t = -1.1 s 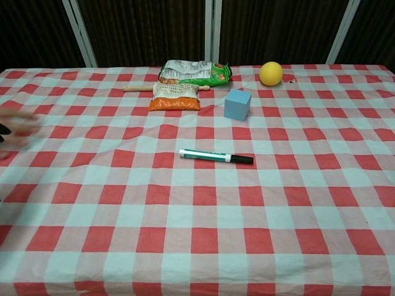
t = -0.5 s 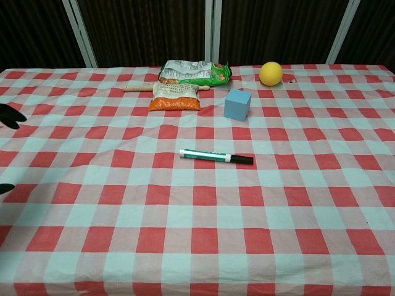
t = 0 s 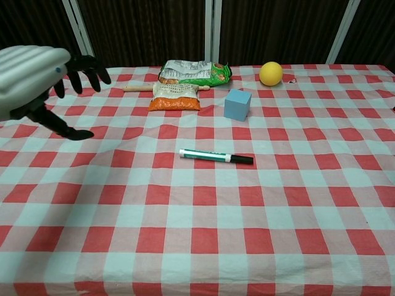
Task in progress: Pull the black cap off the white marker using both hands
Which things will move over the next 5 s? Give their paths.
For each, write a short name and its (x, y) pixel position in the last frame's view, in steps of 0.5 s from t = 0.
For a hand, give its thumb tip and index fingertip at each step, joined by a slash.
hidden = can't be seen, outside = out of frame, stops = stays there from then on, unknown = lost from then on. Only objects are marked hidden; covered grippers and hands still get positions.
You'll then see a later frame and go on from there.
white marker with green label: (209, 156) (209, 156) (209, 156) (209, 156) (209, 156) (206, 155) (217, 140) (223, 128) (225, 120) stops
black marker cap: (242, 160) (242, 160) (242, 160) (242, 160) (242, 160) (239, 154) (252, 137) (259, 123) (263, 114) stops
left robot hand: (93, 134)/(110, 83) (168, 150)/(179, 123) (194, 161)/(207, 138) (196, 165)/(209, 144) (193, 164)/(204, 149) (191, 164)/(199, 152) (206, 150)/(210, 137) (211, 138)/(215, 125) (214, 130)/(218, 116) stops
right robot hand: outside (394, 159)/(387, 108) (394, 156)/(388, 105) (394, 159)/(386, 109) (394, 160)/(386, 110) (394, 161)/(386, 111) (384, 153)/(372, 105) (332, 120)/(313, 81) (288, 117)/(273, 93) (271, 120)/(259, 106) (266, 123)/(256, 111)

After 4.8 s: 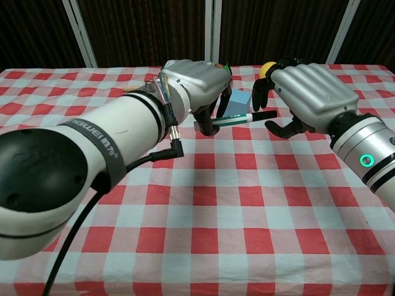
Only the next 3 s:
white marker with green label: (226, 121) (228, 121) (228, 121) (225, 122) (190, 142) (169, 154) (168, 153)
black marker cap: (265, 115) (267, 115) (267, 115) (272, 112) (286, 139) (291, 150) (286, 143)
left robot hand: (216, 131)/(219, 118) (217, 130)/(220, 117) (218, 131)/(221, 117) (212, 132)/(216, 119) (175, 152)/(187, 132) (141, 154)/(155, 123) (123, 138)/(134, 98)
right robot hand: (266, 123)/(256, 110) (265, 123)/(256, 111) (264, 121)/(257, 111) (269, 118)/(262, 108) (283, 143)/(277, 130) (305, 158)/(295, 131) (326, 158)/(309, 112)

